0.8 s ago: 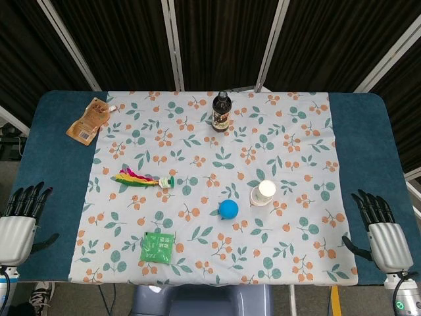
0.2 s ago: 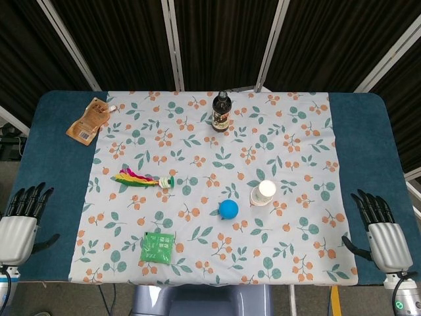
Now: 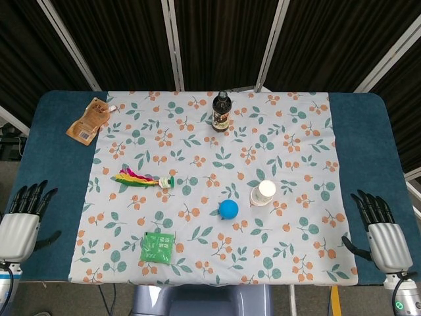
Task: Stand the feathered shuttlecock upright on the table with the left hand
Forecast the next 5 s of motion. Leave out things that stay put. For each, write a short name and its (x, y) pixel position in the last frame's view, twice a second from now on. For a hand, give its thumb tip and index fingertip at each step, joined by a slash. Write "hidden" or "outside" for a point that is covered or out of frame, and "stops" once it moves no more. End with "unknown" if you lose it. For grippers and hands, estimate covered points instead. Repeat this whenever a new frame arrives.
left robot hand: (60, 232)/(57, 189) (80, 199)/(82, 178) (97, 187)/(98, 173) (112, 178)/(113, 169) (118, 181)/(119, 172) (118, 180)/(119, 174) (119, 180)/(120, 176) (122, 178)/(123, 175) (129, 170)/(131, 166) (133, 167)/(136, 163) (137, 170)/(140, 165)

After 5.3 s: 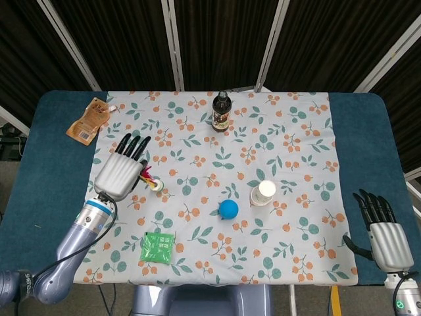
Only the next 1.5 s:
colorful feathered shuttlecock: (147, 178) (154, 192) (164, 199) (172, 201)
left robot hand: (139, 175)/(143, 169) (146, 187)/(150, 182) (152, 192)/(158, 183) (153, 190)/(167, 166)

